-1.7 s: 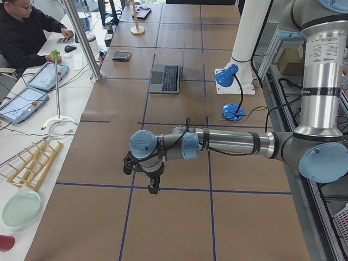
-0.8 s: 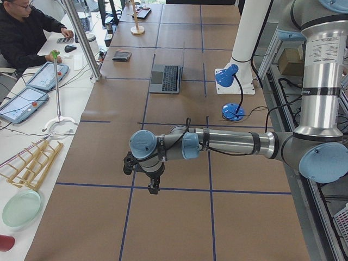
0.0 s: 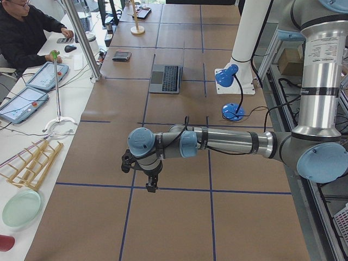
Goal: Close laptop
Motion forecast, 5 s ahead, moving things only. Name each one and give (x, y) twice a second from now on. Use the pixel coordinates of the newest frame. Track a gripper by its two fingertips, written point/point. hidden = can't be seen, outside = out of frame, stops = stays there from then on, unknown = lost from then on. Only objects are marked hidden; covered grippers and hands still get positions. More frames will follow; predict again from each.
robot's left gripper: (155, 187)/(159, 167) (151, 177)/(155, 158) (153, 133)/(155, 116) (164, 88)/(162, 74) (176, 66)/(173, 57) (186, 57)/(186, 56) (193, 56)/(193, 56) (194, 61)/(194, 61) (193, 67)/(193, 67) (191, 68)/(191, 67) (183, 67)/(183, 66)
robot's right gripper: outside outside outside outside (174, 10)/(175, 8) (182, 22)/(182, 22) (197, 37)/(197, 37) (203, 46)/(203, 46) (199, 50)/(199, 50) (193, 51)/(193, 51) (182, 51)/(182, 51)

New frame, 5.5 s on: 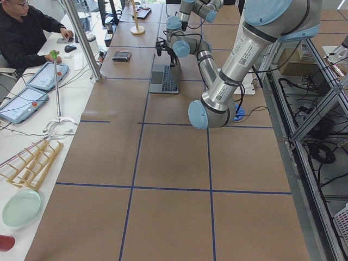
robot's left gripper: (173, 67)/(173, 67) (165, 71)/(165, 70) (162, 74)/(162, 74) (158, 79)/(158, 79) (155, 84)/(155, 84) (155, 87)/(155, 87) (154, 88)/(154, 88) (146, 87)/(146, 84) (137, 103)/(138, 90) (134, 137)/(138, 122) (136, 179)/(144, 161)
robot's right gripper: (175, 50)/(175, 50) (168, 53)/(168, 53) (160, 56)/(160, 56) (154, 59)/(154, 59) (152, 56)/(152, 56) (150, 53)/(150, 53) (150, 52)/(150, 52) (152, 46)/(152, 46) (162, 37)/(163, 33) (173, 21)/(172, 15) (176, 6)/(174, 1)

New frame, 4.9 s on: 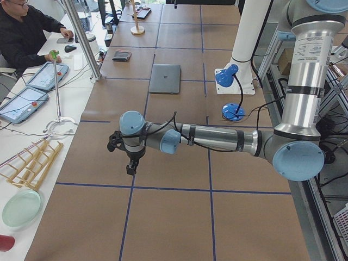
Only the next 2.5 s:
robot's left gripper: (135, 171)/(142, 155) (143, 194)/(150, 175) (149, 198)/(154, 178) stops
robot's right gripper: (176, 8)/(173, 3) (178, 3)/outside (182, 5)/(181, 1) (182, 4)/outside (182, 0)/outside (183, 0)/outside

